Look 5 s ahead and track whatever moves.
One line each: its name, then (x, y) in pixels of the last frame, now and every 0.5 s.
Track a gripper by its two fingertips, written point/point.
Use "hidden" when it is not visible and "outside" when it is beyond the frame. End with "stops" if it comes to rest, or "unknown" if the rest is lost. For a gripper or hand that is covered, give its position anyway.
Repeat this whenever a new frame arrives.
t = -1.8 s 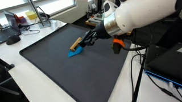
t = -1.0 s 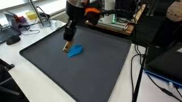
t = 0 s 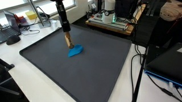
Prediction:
wooden roller: (69, 41) (72, 42) (74, 43) (76, 45) (76, 47) (77, 46) (79, 45) (81, 43) (83, 41) (80, 35) (75, 31)
gripper: (64, 23)/(65, 27) (65, 24)/(67, 27) (66, 26)/(69, 29) (69, 32)/(72, 35) (68, 34)/(71, 37) (68, 35)/(71, 38) (69, 34)/(72, 37) (75, 35)/(78, 37) (77, 34)/(80, 36) (70, 24)/(72, 26) (63, 17)/(65, 18)

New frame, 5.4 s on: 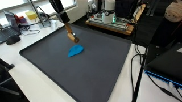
wooden roller: (72, 35) (75, 38) (75, 40) (77, 39) (79, 40) (81, 41) (82, 41) (83, 42) (82, 42) (81, 43) (80, 45)
gripper: (62, 18)/(64, 19) (67, 21)/(70, 23) (72, 21)/(73, 25) (77, 21)/(75, 26) (84, 23)/(81, 28) (84, 24)/(81, 28) (91, 25)/(87, 30) (94, 30)/(90, 35) (94, 35)/(89, 39) (93, 39)/(88, 43) (93, 42)/(88, 46)

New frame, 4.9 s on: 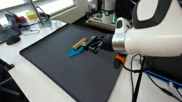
wooden roller: (80, 44) (80, 45) (78, 44) (75, 45) (68, 46) (60, 42) (60, 39) (62, 38) (65, 38) (67, 38) (69, 38)
gripper: (93, 41)/(88, 46) (92, 43)/(88, 48) (89, 40)/(84, 45) (83, 39)/(79, 45) (74, 35)/(70, 42) (60, 29)/(57, 35) (56, 26)/(54, 32) (55, 23)/(54, 28) (58, 24)/(58, 29) (58, 24)/(58, 29) (60, 25)/(60, 29)

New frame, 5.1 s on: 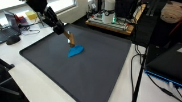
wooden roller: (70, 39) (65, 38) (61, 40) (61, 43) (61, 44) (60, 44) (57, 41) (53, 36) (50, 33) (50, 31) (52, 30)
gripper: (60, 25)/(59, 29) (55, 25)/(52, 28) (51, 26)/(47, 29) (53, 31)/(49, 34) (53, 33)/(49, 36) (53, 34)/(49, 37) (49, 29)/(45, 32) (43, 22)/(40, 25) (39, 16)/(37, 19) (37, 12)/(37, 14) (36, 11)/(39, 12)

